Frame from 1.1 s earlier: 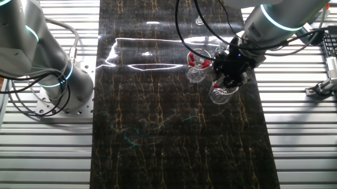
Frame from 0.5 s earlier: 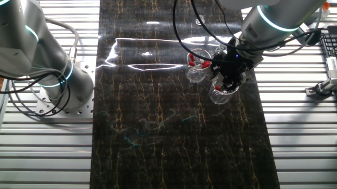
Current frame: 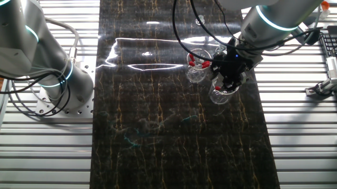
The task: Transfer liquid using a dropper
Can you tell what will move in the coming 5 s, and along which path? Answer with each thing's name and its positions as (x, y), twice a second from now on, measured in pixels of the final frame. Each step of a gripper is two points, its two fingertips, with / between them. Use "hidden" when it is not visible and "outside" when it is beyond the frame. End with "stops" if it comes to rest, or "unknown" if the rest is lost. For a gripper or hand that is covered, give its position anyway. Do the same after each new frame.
glass dropper with red bulb: (219, 92) (218, 91) (218, 93) (219, 93) (219, 92) (219, 92) (219, 91) (218, 89) (217, 85) (216, 82) (210, 67)
gripper: (213, 81)/(220, 90) (213, 83)/(219, 91) (214, 86)/(218, 91) (212, 83)/(220, 92) (213, 86)/(217, 91) (214, 87)/(217, 91) (214, 87)/(217, 91) (220, 87)/(220, 87) (220, 84)/(220, 84) (219, 76)/(219, 76) (215, 64)/(215, 64)

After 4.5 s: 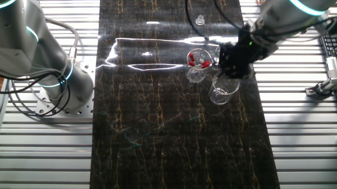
glass dropper with red bulb: (216, 82) (210, 67) (206, 55) (201, 55) (196, 55) (197, 58) (200, 61) (196, 64) (196, 66) (194, 68) (194, 69)
gripper: (219, 76)/(219, 76) (215, 64)/(215, 64) (207, 49)/(207, 50) (196, 50)/(196, 50) (197, 49)/(197, 49) (199, 53)/(199, 53) (201, 58)/(201, 58) (198, 61)/(198, 61) (197, 61)/(197, 61) (196, 58)/(199, 63) (201, 52)/(207, 61)

